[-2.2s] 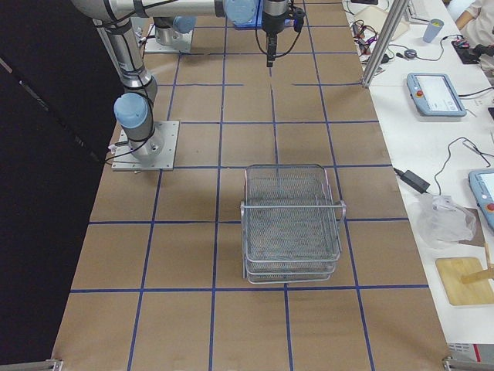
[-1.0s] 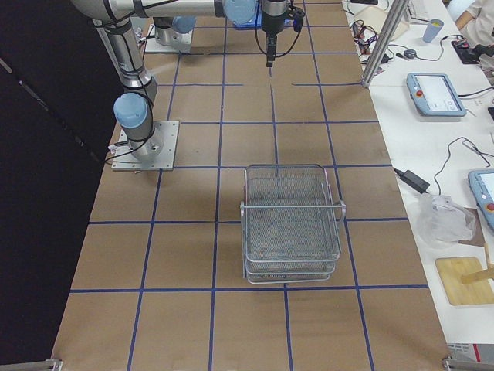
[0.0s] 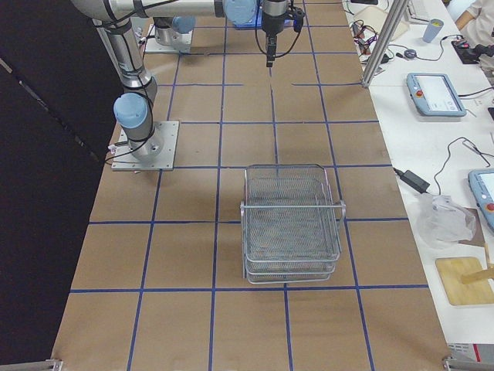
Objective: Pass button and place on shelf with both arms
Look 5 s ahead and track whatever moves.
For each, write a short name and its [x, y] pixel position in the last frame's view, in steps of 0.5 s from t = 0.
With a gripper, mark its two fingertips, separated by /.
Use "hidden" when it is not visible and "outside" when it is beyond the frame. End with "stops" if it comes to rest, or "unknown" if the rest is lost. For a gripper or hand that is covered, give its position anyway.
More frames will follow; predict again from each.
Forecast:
left gripper: [269, 60]/[269, 67] [269, 60]/[269, 67] [269, 60]/[269, 67] [270, 56]/[273, 65] [270, 50]/[277, 62] [268, 43]/[280, 57] [253, 30]/[273, 40] [246, 29]/[271, 31] [252, 34]/[277, 34] [256, 36]/[280, 36] [260, 36]/[276, 36]

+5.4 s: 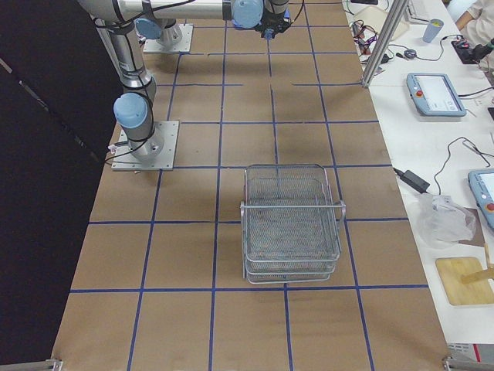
red and blue push button: [269, 32] [271, 37] [274, 42] [278, 58] [285, 106] [291, 152] [285, 183] stops
left gripper: [263, 36]/[273, 36] [266, 40]/[276, 40] [269, 44]/[279, 44] [273, 61]/[283, 61] [280, 109]/[291, 109] [285, 155]/[297, 156] [279, 185]/[292, 186] [272, 177]/[298, 182] [269, 141]/[295, 148] [268, 90]/[289, 99] [267, 50]/[283, 60]

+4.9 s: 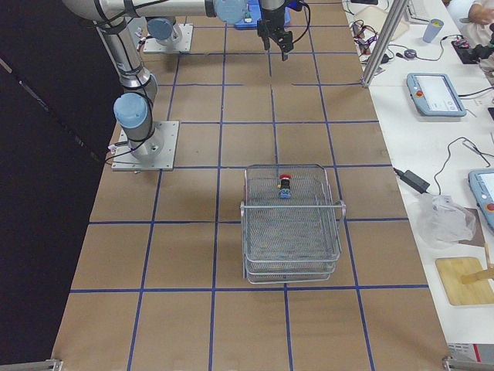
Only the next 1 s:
left gripper: [266, 49]/[284, 60] [270, 54]/[278, 63] [272, 59]/[273, 66]

